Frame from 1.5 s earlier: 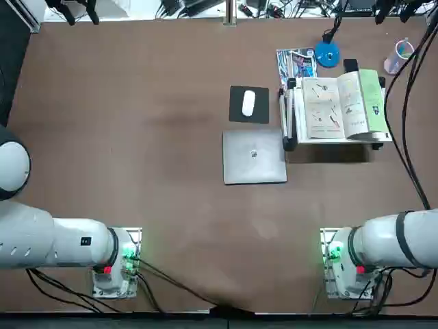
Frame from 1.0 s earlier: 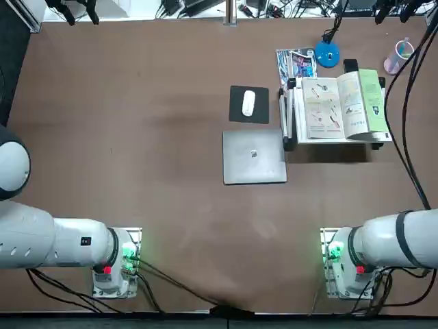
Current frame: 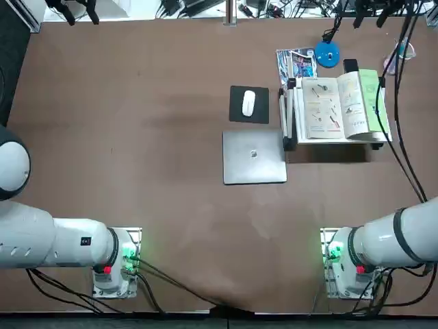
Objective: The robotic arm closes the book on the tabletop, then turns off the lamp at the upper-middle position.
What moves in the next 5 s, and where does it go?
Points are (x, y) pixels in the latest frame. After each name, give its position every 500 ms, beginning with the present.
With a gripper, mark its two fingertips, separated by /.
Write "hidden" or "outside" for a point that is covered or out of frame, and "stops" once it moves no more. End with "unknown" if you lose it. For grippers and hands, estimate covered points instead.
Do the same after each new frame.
right gripper: (356, 27)/(379, 27) (346, 33)/(368, 32) (336, 38)/(357, 36) (327, 44)/(348, 42) (325, 50)/(344, 48) (326, 56)/(344, 55) (341, 60)/(358, 59) (356, 64)/(372, 63) (363, 71)/(377, 72) (368, 78)/(379, 81) (368, 86)/(377, 89)

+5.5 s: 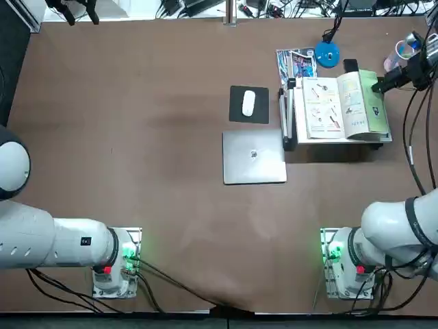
green-covered illustrated book: (345, 106) (345, 106) (345, 104) (346, 101) (344, 98) (341, 96) (337, 97) (335, 99) (332, 100) (331, 101) (329, 103)
right gripper: (373, 88)/(381, 92) (370, 84)/(380, 88) (369, 77)/(375, 80) (368, 70)/(371, 72) (362, 62)/(364, 65) (355, 58)/(357, 60) (349, 58)/(351, 60) (345, 61)/(347, 63) (340, 64)/(343, 66) (338, 66)/(341, 67) (334, 68)/(337, 70)

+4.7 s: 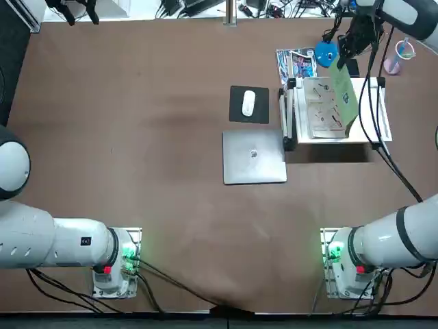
right gripper: (337, 66)/(340, 68) (332, 69)/(335, 71) (327, 73)/(330, 74) (324, 77)/(327, 77) (321, 80)/(324, 81) (318, 83)/(321, 84) (317, 86)/(320, 86) (315, 85)/(320, 86) (311, 80)/(325, 80) (311, 64)/(326, 62) (313, 56)/(318, 56)

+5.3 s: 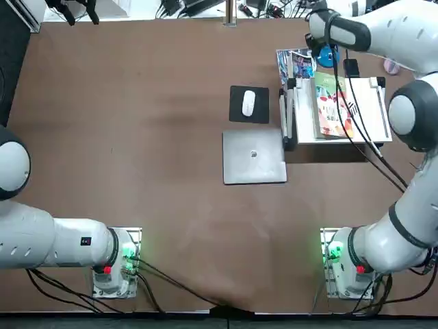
right gripper: (313, 56)/(317, 56) (320, 57)/(323, 57) (326, 53)/(328, 53) (326, 53)/(328, 53) (326, 55)/(329, 55) (326, 56)/(329, 56) (326, 56)/(328, 56) (321, 54)/(324, 54) (313, 52)/(316, 52) (308, 47)/(311, 47) (319, 32)/(323, 31)

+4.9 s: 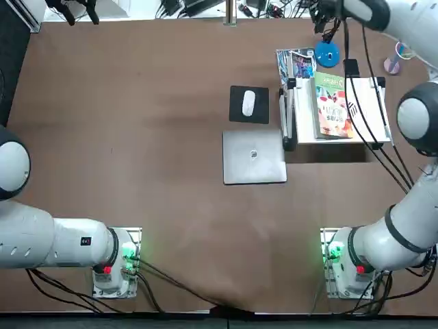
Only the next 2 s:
right gripper: (316, 33)/(320, 32) (332, 25)/(340, 25) (352, 14)/(368, 12) (364, 10)/(386, 9) (372, 11)/(397, 9)

